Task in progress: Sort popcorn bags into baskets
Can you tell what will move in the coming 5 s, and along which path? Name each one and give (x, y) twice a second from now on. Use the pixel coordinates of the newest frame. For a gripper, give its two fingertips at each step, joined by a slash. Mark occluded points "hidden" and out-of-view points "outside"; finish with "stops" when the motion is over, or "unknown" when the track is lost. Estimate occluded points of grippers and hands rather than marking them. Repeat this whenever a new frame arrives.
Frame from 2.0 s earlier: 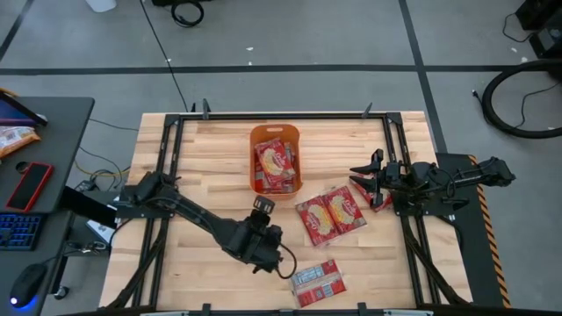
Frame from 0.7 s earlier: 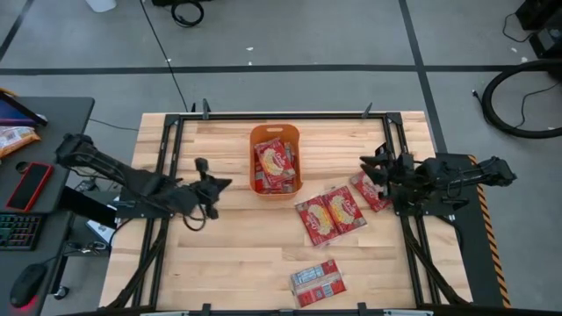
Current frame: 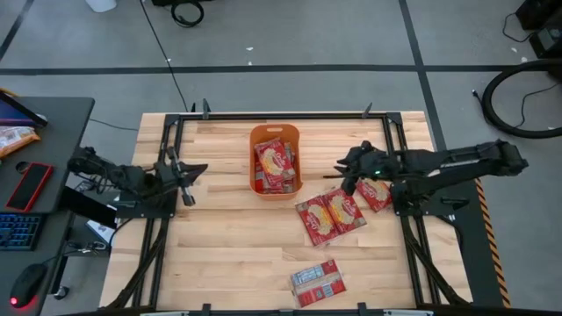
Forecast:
red popcorn bag: (371, 190) (371, 190) (372, 190) (372, 189) (372, 188) (352, 177) (324, 163) (299, 161) (287, 158) (277, 156) (274, 155)
robot's right gripper: (334, 168)/(337, 163) (354, 187)/(357, 183) (359, 194)/(366, 187) (362, 197)/(369, 189) (364, 195)/(364, 195) (351, 184)/(351, 184) (324, 174)/(324, 174) (295, 171)/(295, 171) (283, 171)/(282, 170) (288, 161)/(284, 157) (299, 146)/(298, 141)

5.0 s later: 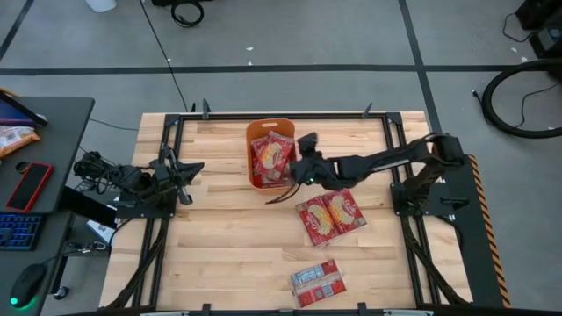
red popcorn bag: (343, 209) (343, 209) (343, 209) (343, 209) (341, 210) (342, 211) (335, 188) (328, 176) (325, 180) stops
robot's right gripper: (299, 146)/(298, 141) (308, 196)/(310, 189) (348, 214)/(352, 208) (352, 208)/(356, 204) (347, 207)/(352, 203) (349, 203)/(349, 203) (340, 186)/(340, 186) (328, 157)/(328, 157) (314, 165)/(316, 161) (317, 189)/(318, 182) (319, 196)/(320, 189)

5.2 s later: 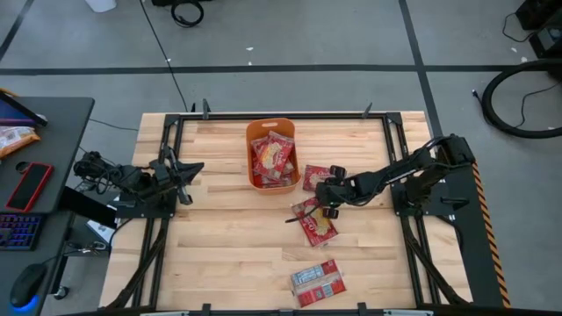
red popcorn bag: (325, 180) (327, 179) (323, 171) (289, 163) (268, 157) (267, 152) (266, 146) (264, 144) stops
robot's right gripper: (320, 195)/(322, 188) (326, 191)/(326, 189) (321, 170)/(321, 170) (292, 149)/(292, 149) (272, 162)/(272, 162) (281, 156)/(279, 151) (291, 150)/(291, 144) (289, 138)/(291, 132) (290, 148)/(292, 142) (277, 140)/(279, 135) (282, 137)/(283, 131)

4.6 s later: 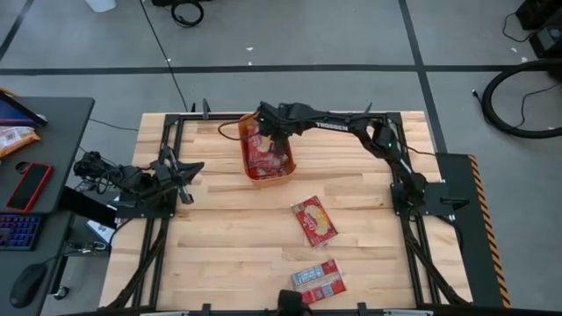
red popcorn bag: (314, 221) (314, 221) (314, 221) (314, 221) (314, 221) (314, 221) (314, 218) (314, 191) (317, 188) (320, 186) (327, 183)
red popcorn bag with blue label: (318, 283) (318, 283) (318, 283) (318, 283) (318, 283) (318, 281) (326, 258) (330, 223) stops
robot's right gripper: (275, 136)/(277, 130) (278, 147)/(279, 141) (278, 181)/(278, 176) (274, 178)/(275, 173) (292, 258)/(290, 253) (305, 294)/(303, 289) (325, 258)/(324, 253) (326, 222)/(327, 217) (326, 208)/(328, 197) (318, 204)/(319, 193) (327, 192)/(327, 191)

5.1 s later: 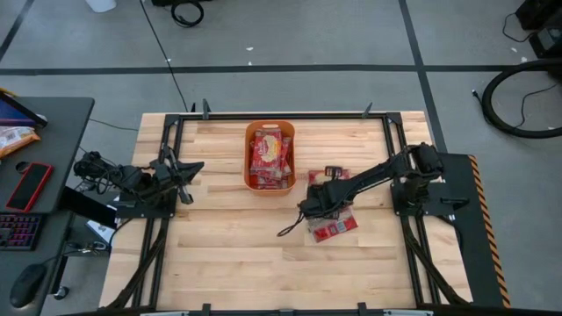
red popcorn bag: (328, 183) (313, 157) (277, 147) (269, 151) stops
robot's right gripper: (329, 189)/(330, 188) (318, 164)/(318, 164) (287, 154)/(287, 154) (281, 147)/(278, 145) (283, 151)/(281, 146) (289, 157)/(287, 152) (280, 142)/(278, 138) (289, 150)/(288, 147) (295, 185)/(295, 181) (321, 230)/(321, 226) (332, 240)/(332, 231)

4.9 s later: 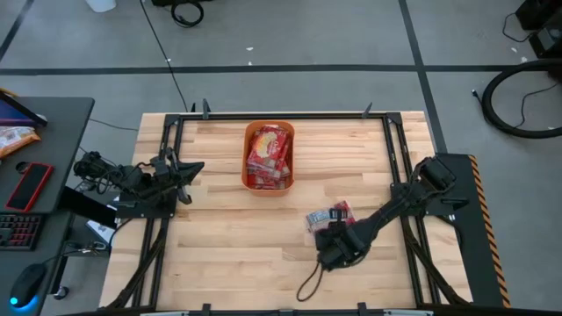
red popcorn bag with blue label: (331, 221) (331, 221) (334, 216) (325, 205) (320, 191) (308, 167) (292, 143) (270, 145) stops
robot's right gripper: (332, 240)/(332, 232) (335, 238)/(334, 232) (335, 230)/(335, 229) (327, 212)/(327, 212) (323, 190)/(323, 190) (316, 161)/(316, 161) (285, 141)/(285, 141) (261, 144)/(261, 144) (272, 146)/(272, 143) (286, 148)/(287, 143) (304, 170)/(306, 165)

